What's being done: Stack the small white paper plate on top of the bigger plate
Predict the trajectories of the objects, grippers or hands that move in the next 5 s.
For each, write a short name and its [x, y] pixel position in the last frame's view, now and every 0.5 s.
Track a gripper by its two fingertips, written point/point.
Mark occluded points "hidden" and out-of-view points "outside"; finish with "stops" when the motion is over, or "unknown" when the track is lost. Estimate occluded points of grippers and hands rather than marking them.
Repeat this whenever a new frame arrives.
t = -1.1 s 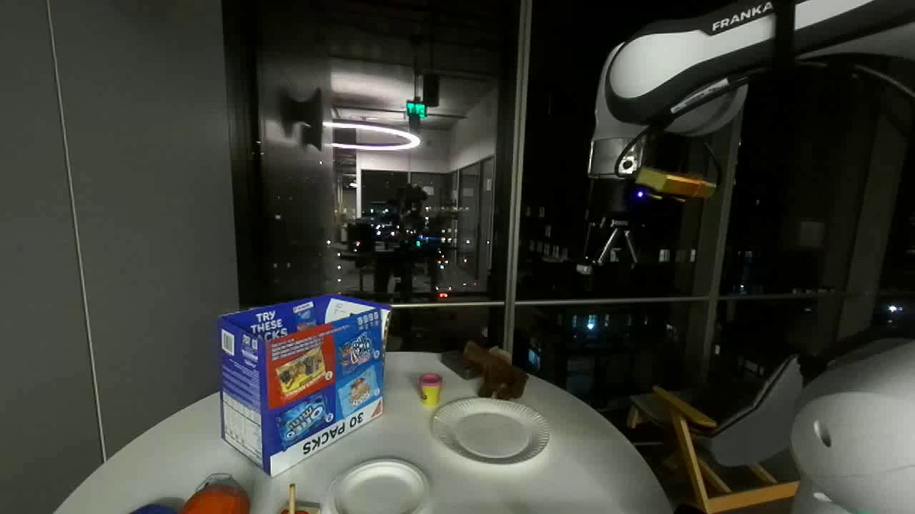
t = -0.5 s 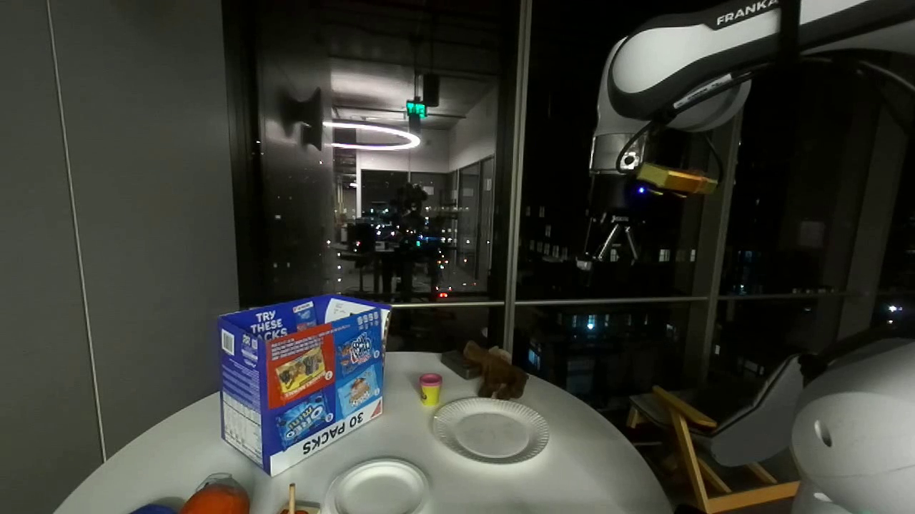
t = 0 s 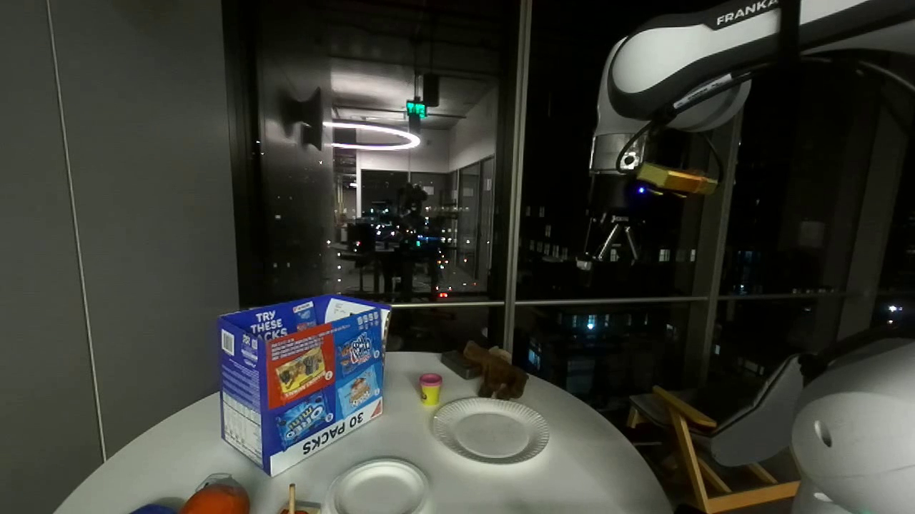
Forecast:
gripper: [620, 280]/[587, 285] [610, 284]/[578, 289] [546, 319]/[514, 325] [516, 353]/[485, 366] [473, 375]/[441, 391] [461, 398]/[429, 416] [454, 405]/[421, 423] [438, 432]/[405, 449] [439, 461]/[406, 480] [427, 470]/[410, 481] [419, 470]/[411, 475]

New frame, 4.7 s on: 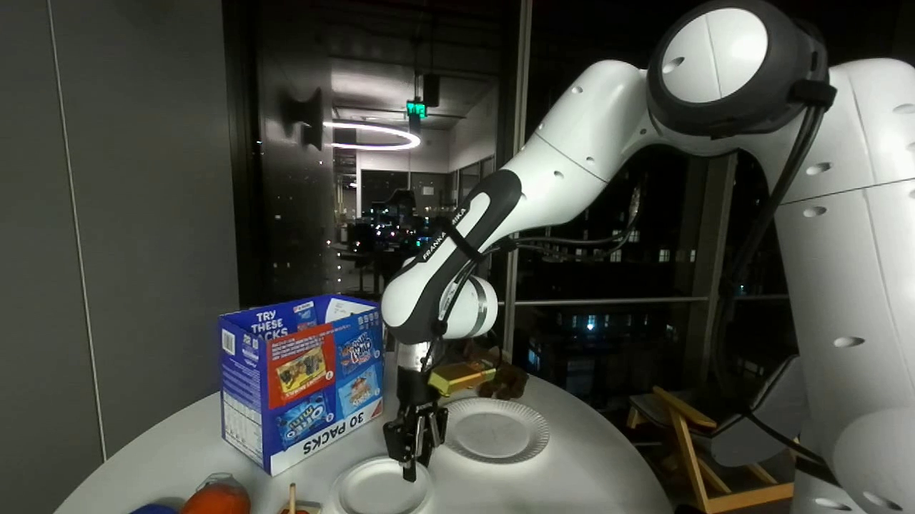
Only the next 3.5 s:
small white paper plate: [383, 488] [382, 485] [383, 457] [418, 439] [452, 420] [476, 410] [481, 414] [490, 426]
gripper: [422, 472]/[411, 479] [414, 464]/[410, 467] [416, 425]/[412, 426] [451, 406]/[447, 405] [494, 408]/[490, 407] [507, 395]/[503, 394] [514, 404]/[501, 398] [534, 395]/[497, 385]

